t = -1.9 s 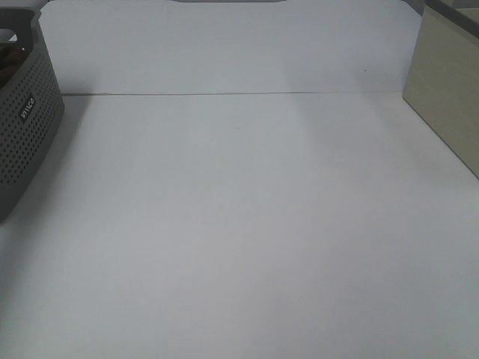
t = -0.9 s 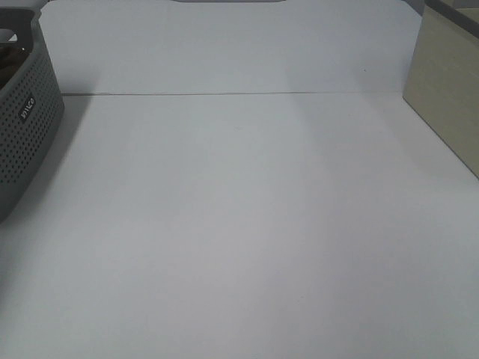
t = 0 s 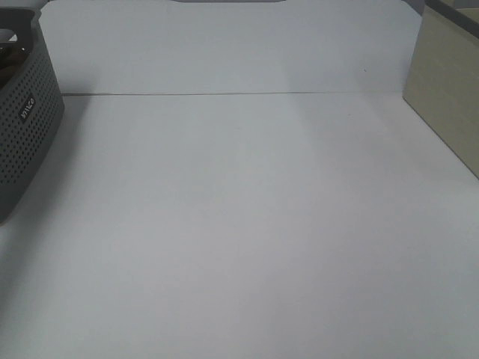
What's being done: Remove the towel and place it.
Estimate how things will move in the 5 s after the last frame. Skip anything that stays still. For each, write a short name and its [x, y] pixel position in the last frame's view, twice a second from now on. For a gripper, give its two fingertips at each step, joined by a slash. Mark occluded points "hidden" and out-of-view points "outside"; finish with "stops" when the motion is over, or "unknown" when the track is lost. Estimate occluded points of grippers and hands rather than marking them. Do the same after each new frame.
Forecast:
brown towel: [7, 66] [9, 51] [11, 40] [74, 43] [109, 49] [135, 56] [148, 60] [149, 60] [153, 69] [155, 57] [157, 45]
right gripper: outside outside outside outside outside [309, 54]/[327, 31] [284, 64]/[295, 51] [204, 66]/[224, 53] [215, 109]/[219, 103] [235, 65]/[238, 59] [254, 21]/[257, 15]

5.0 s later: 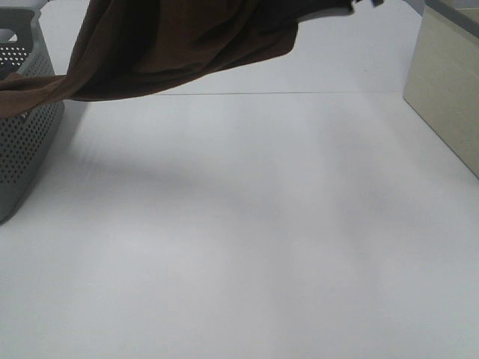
brown towel: [157, 45] [144, 44] [288, 79] [230, 72] [238, 49] [238, 47] [250, 53] [252, 57] [233, 61] [220, 72] [230, 98]
right gripper: [254, 21]/[257, 15] outside outside outside outside outside outside outside outside outside [403, 25]/[410, 31]

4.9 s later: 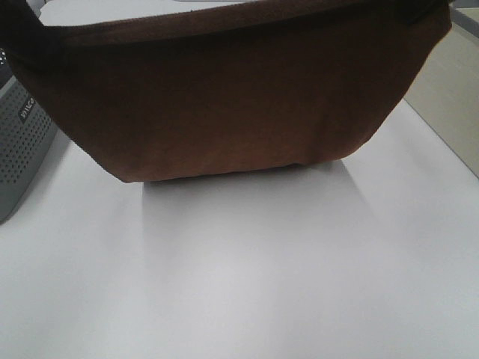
brown towel: [228, 90] [239, 149] [244, 217] [247, 248] [251, 251] stops
left gripper: [52, 63]/[58, 57] [43, 196]/[49, 189] [33, 314]/[39, 307] outside outside outside outside outside [133, 290]/[205, 334] [98, 206]/[164, 217] [97, 160]/[156, 156]
right gripper: [400, 13]/[406, 19] [426, 98]/[434, 106] [446, 203]/[452, 213] outside outside outside outside outside [400, 238]/[464, 245] [376, 159]/[432, 170] [352, 128]/[401, 140]

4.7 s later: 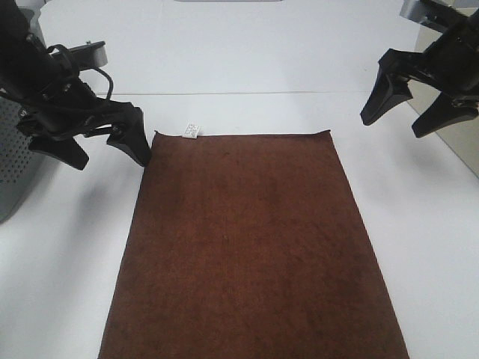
brown towel: [251, 253] [251, 253] [251, 253] [251, 253] [251, 253] [250, 252] [248, 250] [252, 237] [253, 225] stops
left gripper: [82, 168]/[146, 165] [104, 157]/[161, 152] [127, 146]/[175, 140] [137, 142]/[182, 135] [147, 145]/[186, 139] [162, 144]/[186, 141] [168, 138]/[177, 136] [173, 111]/[178, 109] [182, 82]/[186, 79] [190, 73]/[193, 70] [192, 80]/[196, 76]
right gripper: [364, 123]/[417, 135] [346, 130]/[393, 142] [327, 138]/[368, 148] [316, 140]/[356, 150] [307, 140]/[343, 146] [306, 140]/[329, 141] [316, 137]/[324, 138] [318, 91]/[323, 94] [304, 57]/[308, 61] [299, 51]/[302, 55] [296, 64]/[299, 68]

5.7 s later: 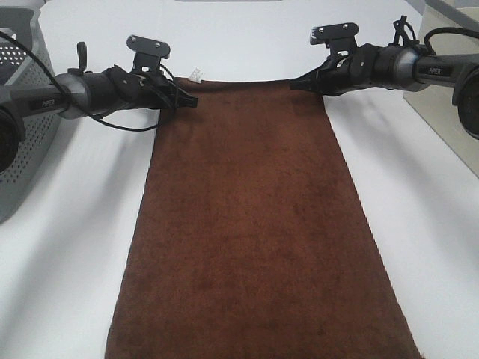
left gripper: [193, 104]/[197, 101] [190, 101]/[195, 97] [173, 98]/[191, 88] [171, 47]/[189, 42] outside outside outside outside outside outside outside
right gripper: [291, 84]/[294, 87] [291, 85]/[295, 88] [296, 86]/[313, 98] [320, 38]/[349, 41] outside outside outside outside outside outside outside

